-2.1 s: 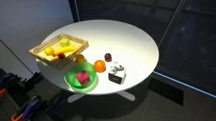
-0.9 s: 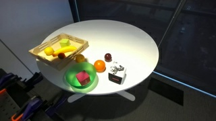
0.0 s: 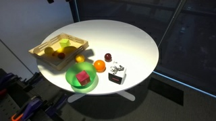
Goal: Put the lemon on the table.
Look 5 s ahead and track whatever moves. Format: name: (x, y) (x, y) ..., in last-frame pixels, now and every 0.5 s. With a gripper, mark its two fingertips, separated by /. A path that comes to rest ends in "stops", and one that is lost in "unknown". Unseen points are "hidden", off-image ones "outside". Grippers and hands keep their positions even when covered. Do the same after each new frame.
gripper: (68, 2)/(52, 4) (69, 15)/(52, 14) (68, 24)/(53, 22) (69, 26)/(53, 23) (67, 27)/(51, 25) (61, 31)/(45, 30) (59, 34)/(44, 34) (57, 38)/(43, 38) (54, 44)/(41, 44) (53, 48)/(41, 47) (56, 49)/(44, 48)

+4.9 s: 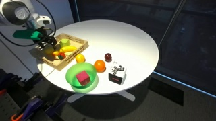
yellow lemon: (49, 51) (49, 51) (49, 51) (49, 50) (50, 48) (51, 46) (55, 42) (64, 39) (77, 36) (88, 36) (94, 39)
gripper: (55, 49)/(44, 48) (56, 50)/(45, 49) (55, 50)/(45, 50) (54, 51)/(48, 51) (55, 49)/(48, 49) (56, 47)/(50, 46) (59, 44)/(52, 43) (68, 39)/(61, 38) (81, 37)/(75, 35) (93, 37)/(86, 35) (98, 39)/(92, 37)

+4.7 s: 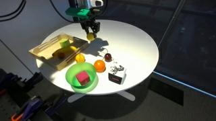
yellow lemon: (91, 37) (95, 39) (96, 43) (96, 46) stops
gripper: (95, 38)/(89, 36) (99, 40)/(93, 38) (100, 45)/(94, 43) (100, 47)/(94, 45) (101, 47)/(93, 44) (101, 45)/(93, 42) (98, 40)/(89, 37) (88, 36)/(77, 34) (78, 33)/(66, 31) (70, 29)/(59, 27) (64, 24)/(53, 22)

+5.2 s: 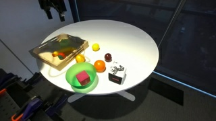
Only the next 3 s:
gripper: (62, 22)/(51, 20) (59, 14)/(48, 12) (54, 8)/(43, 7) (45, 6)/(33, 3) (39, 4)/(27, 1) (35, 4)/(23, 1) (34, 4)/(22, 2)

